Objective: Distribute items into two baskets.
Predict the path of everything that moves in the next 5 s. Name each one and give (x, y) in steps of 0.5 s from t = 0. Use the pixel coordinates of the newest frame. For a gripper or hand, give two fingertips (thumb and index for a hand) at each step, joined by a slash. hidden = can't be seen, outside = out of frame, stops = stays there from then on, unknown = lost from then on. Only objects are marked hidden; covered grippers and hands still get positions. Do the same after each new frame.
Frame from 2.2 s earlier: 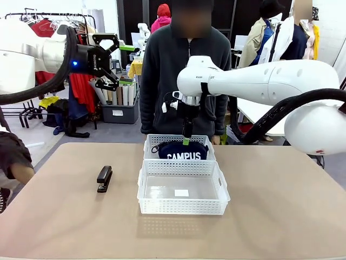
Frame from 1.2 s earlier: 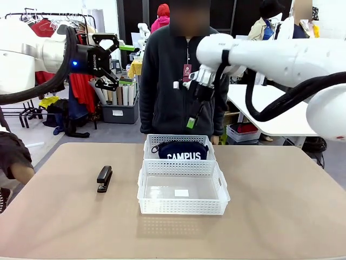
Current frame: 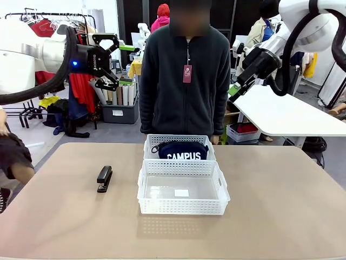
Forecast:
hand on the left: outside outside outside outside outside (145, 140)/(142, 142) (131, 124)/(124, 125) (120, 137)/(110, 147) (122, 139)/(110, 152) (126, 138)/(114, 150) (129, 136)/(116, 148)
robot's left gripper: (134, 50)/(132, 80) (134, 50)/(132, 80) (134, 50)/(132, 80) (134, 50)/(132, 80) (134, 50)/(132, 80) (134, 50)/(132, 80) (134, 50)/(132, 80) (134, 50)/(132, 80) (134, 50)/(132, 80) (134, 55)/(131, 84) (133, 86)/(117, 105)
robot's right gripper: (231, 101)/(229, 93) (233, 104)/(232, 93) (246, 96)/(248, 72) (251, 87)/(254, 60) (247, 87)/(252, 60) stops

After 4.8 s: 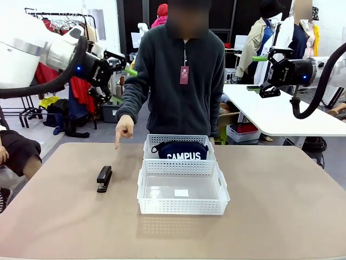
black stapler: (104, 179) (104, 179) (104, 179) (104, 179) (104, 179) (104, 179) (104, 179) (104, 179) (104, 179) (103, 176) (104, 161)
robot's left gripper: (136, 74)/(125, 98) (122, 100)/(100, 112) (108, 123)/(83, 122) (111, 129)/(88, 127) (110, 132)/(86, 131) (106, 154)/(82, 152) (111, 167)/(88, 166) (113, 177)/(91, 176) (109, 180)/(96, 180) (106, 181)/(98, 180) (107, 165)/(99, 165)

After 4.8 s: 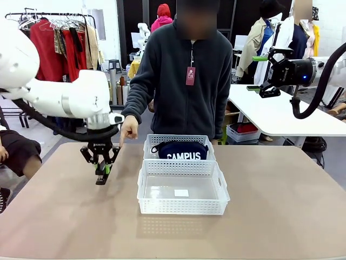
black stapler: (103, 172) (106, 146) (104, 118) (101, 100) (101, 100) (101, 100) (101, 100) (101, 100) (102, 101) (104, 103) (121, 105)
hand on the left: (134, 138)/(120, 148) (133, 133)/(119, 142) (135, 129)/(124, 132) (147, 131)/(143, 133) (152, 136)/(148, 139) (154, 136)/(149, 142) (163, 142)/(158, 156) (166, 142)/(160, 160) (166, 140)/(159, 158) stops
robot's left gripper: (107, 175)/(99, 175) (110, 146)/(102, 146) (112, 115)/(102, 115) (108, 94)/(98, 94) (109, 97)/(99, 97) (109, 97)/(99, 97) (109, 97)/(99, 97) (109, 97)/(99, 97) (109, 97)/(99, 97) (110, 102)/(100, 101) (122, 106)/(116, 104)

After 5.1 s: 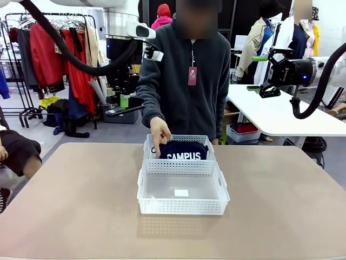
black stapler: (124, 105) (140, 97) (144, 98) (149, 107) (165, 127) (172, 138) (179, 149) (181, 152) (180, 162) (181, 178) (181, 184)
robot's left gripper: (124, 106)/(119, 104) (134, 99)/(132, 95) (139, 98)/(138, 94) (144, 107)/(143, 103) (162, 128)/(161, 125) (172, 148)/(172, 144) (177, 153)/(177, 149) (178, 154)/(177, 150) (177, 163)/(177, 158) (178, 179)/(178, 174) (179, 187)/(179, 183)

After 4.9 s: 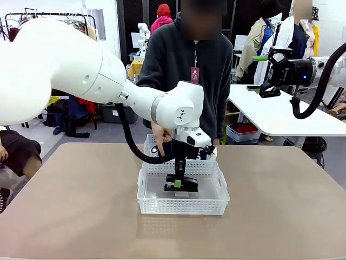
hand on the left: (170, 140)/(163, 156) (169, 141)/(163, 157) (168, 141)/(161, 158) (167, 138)/(159, 155) (165, 132)/(161, 145) outside (168, 129)/(163, 131) outside outside outside outside
robot's left gripper: (179, 186)/(179, 181) (180, 190)/(180, 185) (180, 192)/(180, 182) (181, 192)/(181, 179) (182, 191)/(182, 177) (183, 191)/(182, 178) (183, 191)/(182, 178) (182, 175)/(176, 163) (176, 150)/(161, 144) (168, 148)/(153, 142) (168, 147)/(152, 142)

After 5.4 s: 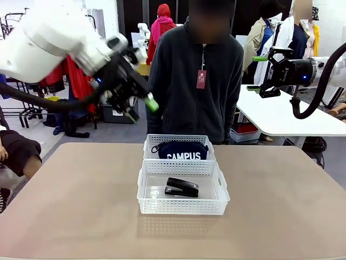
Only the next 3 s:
robot's left gripper: (156, 111)/(140, 121) (122, 59)/(116, 84) (98, 48)/(99, 76) (97, 51)/(100, 79) stops

